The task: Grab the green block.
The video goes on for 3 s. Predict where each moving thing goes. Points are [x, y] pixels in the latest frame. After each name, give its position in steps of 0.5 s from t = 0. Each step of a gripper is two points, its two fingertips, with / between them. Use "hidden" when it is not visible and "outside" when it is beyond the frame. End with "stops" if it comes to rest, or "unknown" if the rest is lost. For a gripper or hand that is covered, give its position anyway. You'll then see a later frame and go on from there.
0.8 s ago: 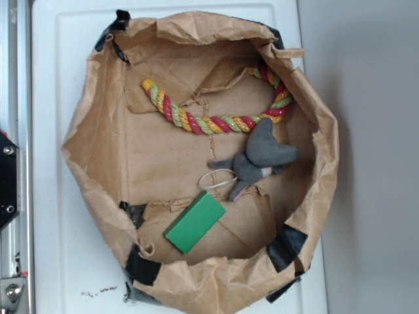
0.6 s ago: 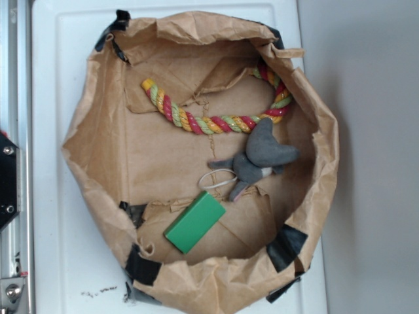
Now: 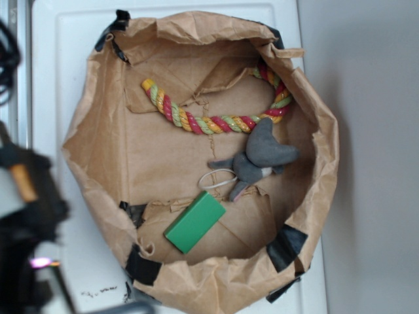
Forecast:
robot's right gripper: [22, 177]/[54, 284] [112, 183]/[178, 249] [115, 182]/[181, 248] [179, 185]/[232, 234] [178, 184]/[223, 227] [178, 207]/[221, 246] [180, 216]/[211, 244]

